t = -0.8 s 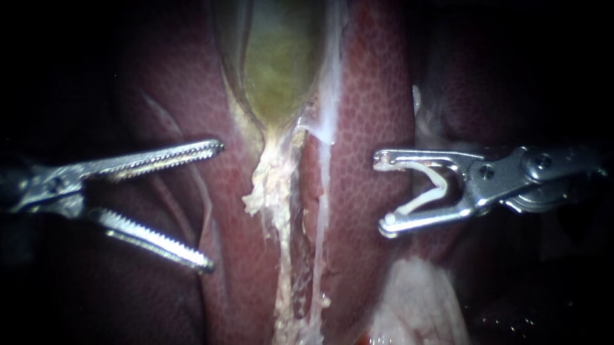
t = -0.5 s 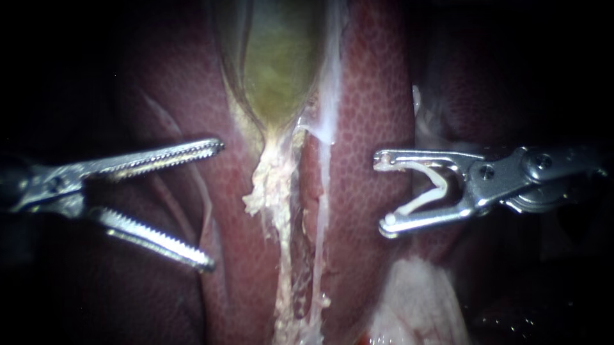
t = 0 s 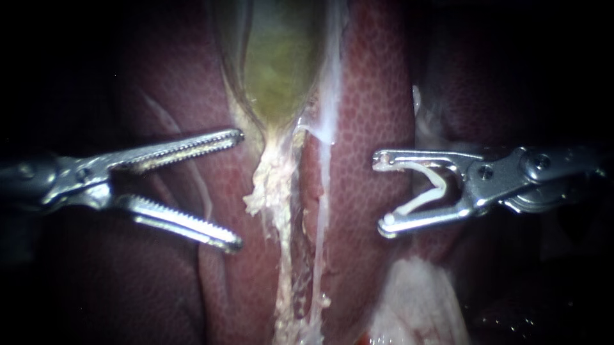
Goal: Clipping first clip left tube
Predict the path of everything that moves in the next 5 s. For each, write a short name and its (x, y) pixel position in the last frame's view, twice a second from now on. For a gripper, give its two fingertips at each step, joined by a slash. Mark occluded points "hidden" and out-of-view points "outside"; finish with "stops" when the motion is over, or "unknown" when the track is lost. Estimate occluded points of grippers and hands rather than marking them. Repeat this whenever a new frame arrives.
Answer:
pale cystic duct tube: (280, 225) (280, 225) (280, 225) (275, 223) (256, 214) (250, 211) stops
left gripper: (241, 135)/(239, 246) (258, 147)/(265, 229) (270, 160)/(278, 203) (264, 166)/(266, 175) (240, 155)/(244, 164) (230, 149)/(234, 155) (231, 149)/(235, 156) stops
right gripper: (374, 160)/(380, 228) (373, 160)/(379, 228) (372, 160)/(378, 228) (369, 161)/(375, 229) (363, 164)/(368, 231) (342, 171)/(345, 236) (298, 203)/(300, 262) (260, 230)/(261, 284) (249, 240)/(250, 294) (237, 254)/(241, 308) (224, 268)/(232, 322)

